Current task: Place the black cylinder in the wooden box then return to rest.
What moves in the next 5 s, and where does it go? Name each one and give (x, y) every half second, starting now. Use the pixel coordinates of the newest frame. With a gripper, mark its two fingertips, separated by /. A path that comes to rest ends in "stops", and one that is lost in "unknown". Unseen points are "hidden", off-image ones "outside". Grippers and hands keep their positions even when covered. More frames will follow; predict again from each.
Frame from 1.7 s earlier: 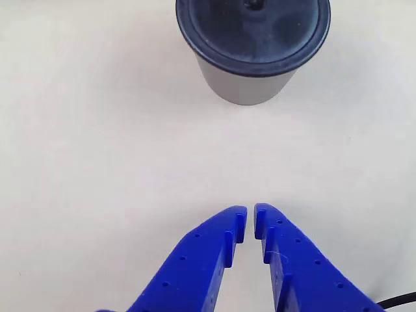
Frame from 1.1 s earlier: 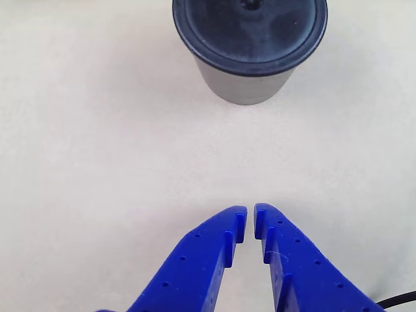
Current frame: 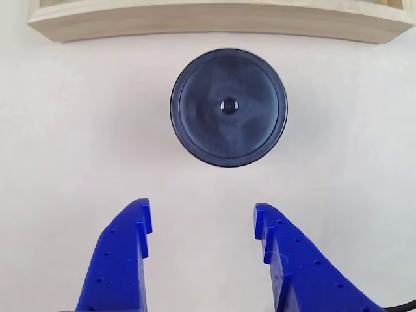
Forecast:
black cylinder: (229, 108) (205, 148) (191, 176) (186, 192) (178, 212) (176, 224) (181, 227) (185, 229) (194, 229) (202, 226) (202, 224)
blue gripper: (146, 201)/(257, 205) (128, 201)/(257, 205) (113, 202)/(257, 205) (107, 202)/(257, 205) (107, 202)/(257, 205) (107, 202)/(257, 205) (107, 202)/(257, 205) (107, 202)/(257, 205) (120, 202)/(258, 205) (140, 201)/(259, 205) (140, 201)/(259, 205)

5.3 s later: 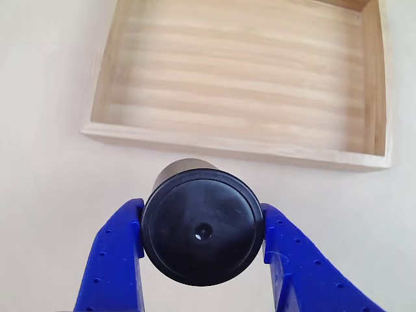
black cylinder: (202, 224) (202, 224) (202, 224) (202, 224) (202, 224) (200, 226) (193, 221) (186, 194) (190, 146) (186, 90) (182, 35)
blue gripper: (140, 201)/(259, 205) (140, 201)/(259, 205) (140, 201)/(259, 205) (140, 201)/(259, 205) (140, 201)/(259, 205) (121, 202)/(258, 205) (109, 202)/(257, 205) (114, 202)/(257, 205) (141, 202)/(257, 205) (181, 204)/(257, 205) (220, 207)/(257, 205)

